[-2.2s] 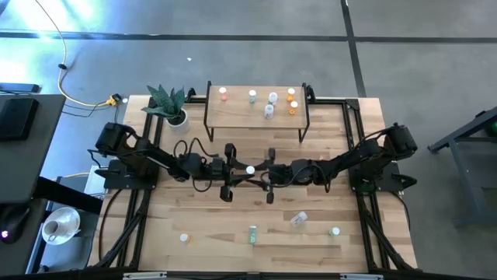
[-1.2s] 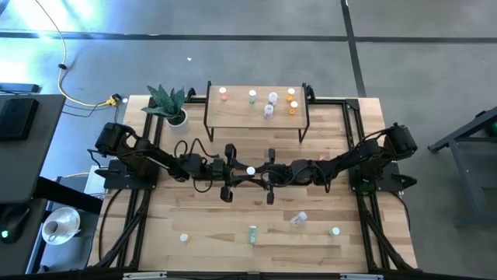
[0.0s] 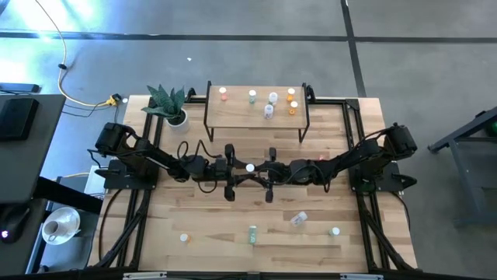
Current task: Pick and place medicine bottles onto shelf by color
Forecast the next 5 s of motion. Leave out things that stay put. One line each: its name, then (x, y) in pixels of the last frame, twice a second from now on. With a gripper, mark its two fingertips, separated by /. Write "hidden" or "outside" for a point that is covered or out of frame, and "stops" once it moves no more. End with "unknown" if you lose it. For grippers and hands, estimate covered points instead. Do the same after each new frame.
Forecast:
pink medicine bottle with white cap: (250, 172) (243, 167) (237, 162) (229, 154) (214, 133) (214, 125) stops
robot's left gripper: (255, 166)/(256, 173) (255, 166)/(256, 172) (254, 164)/(254, 169) (233, 152)/(234, 157) (218, 130)/(221, 134) (218, 121)/(219, 125) (218, 122)/(219, 126) (217, 121)/(219, 125) (218, 123)/(220, 127) stops
robot's right gripper: (245, 177)/(246, 172) (245, 177)/(246, 169) (245, 175)/(247, 165) (244, 170)/(247, 161) (233, 145)/(235, 135) (231, 98)/(234, 88) (221, 87)/(225, 78) (220, 118)/(220, 109) (215, 133)/(213, 123) stops

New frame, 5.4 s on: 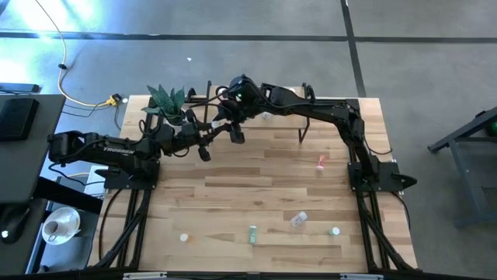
pink medicine bottle with white cap: (216, 128) (216, 128) (216, 124) (218, 115) (223, 109) (226, 103) (224, 101) (223, 98) (225, 103) (222, 103) (221, 105)
robot's left gripper: (220, 124)/(222, 128) (220, 124)/(222, 128) (217, 119)/(222, 129) (215, 117)/(221, 128) (207, 116)/(213, 127) stops
robot's right gripper: (215, 131)/(214, 123) (216, 130)/(215, 125) (216, 126)/(216, 121) (216, 105)/(217, 99) (226, 90)/(228, 85) (225, 103)/(226, 99) (222, 101)/(223, 97) (220, 96)/(222, 92) (224, 105)/(225, 101) (217, 106)/(218, 102) (220, 109)/(221, 105)

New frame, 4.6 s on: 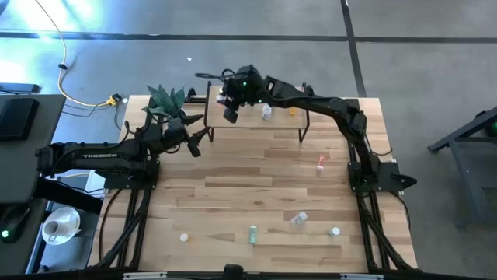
robot's right gripper: (218, 102)/(219, 98) (220, 108)/(221, 104) (221, 107)/(222, 103) (220, 108)/(222, 101) (224, 101)/(226, 93) (242, 104)/(245, 96) (251, 116)/(254, 109) (259, 113)/(263, 107) (259, 114)/(262, 107) (260, 123)/(264, 116) (264, 120)/(267, 114)

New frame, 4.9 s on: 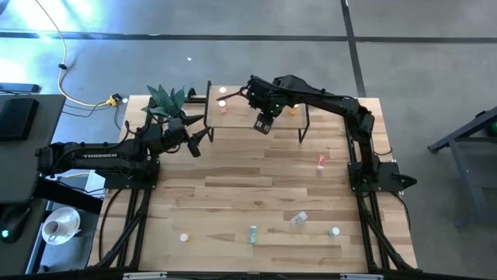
robot's right gripper: (263, 120)/(267, 113) (263, 121)/(267, 114) (266, 123)/(269, 116) (272, 139)/(274, 131) (278, 148)/(279, 139) (277, 151)/(278, 142) (292, 156)/(294, 148) (315, 181)/(318, 173) (326, 215)/(328, 206) (334, 229)/(337, 221) (336, 236)/(339, 228)

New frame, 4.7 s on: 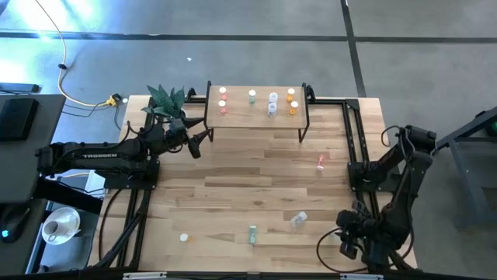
green medicine bottle with white cap: (334, 231) (334, 231) (334, 231) (334, 232) (335, 233) (335, 233) (332, 236) (313, 232) (280, 182) (257, 130) (257, 94)
robot's left gripper: (205, 119)/(211, 129) (205, 118)/(211, 129) (205, 117)/(211, 127) (205, 117)/(211, 127) (205, 117)/(211, 127) (205, 117)/(211, 127) (205, 117)/(211, 127) (204, 116)/(211, 127) (205, 118)/(211, 128) (206, 126)/(211, 136) (205, 132)/(210, 141)
robot's right gripper: (335, 233)/(338, 224) (336, 236)/(339, 228) (336, 236)/(339, 227) (334, 237)/(337, 228) (333, 238)/(337, 230) (334, 237)/(336, 231) (331, 239)/(332, 234) (310, 231)/(311, 226) (277, 193)/(278, 187) (257, 137)/(259, 132) (256, 88)/(259, 83)

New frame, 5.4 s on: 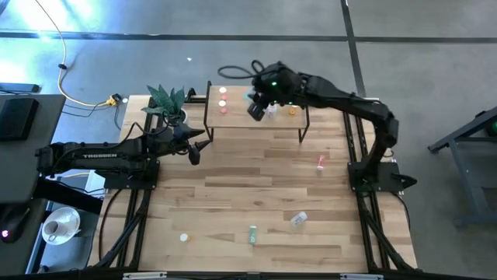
green medicine bottle with white cap: (251, 95) (251, 99) (251, 104) (252, 107) (252, 108) (252, 108) hidden hidden hidden hidden hidden
robot's right gripper: (249, 96)/(252, 91) (249, 109)/(251, 104) (252, 111)/(255, 107) (252, 111)/(254, 107) (252, 111)/(255, 106) (252, 111)/(255, 106) (251, 112)/(254, 106) (250, 111)/(253, 106) (251, 109)/(255, 102) (248, 109)/(253, 101) (263, 136)/(266, 128)

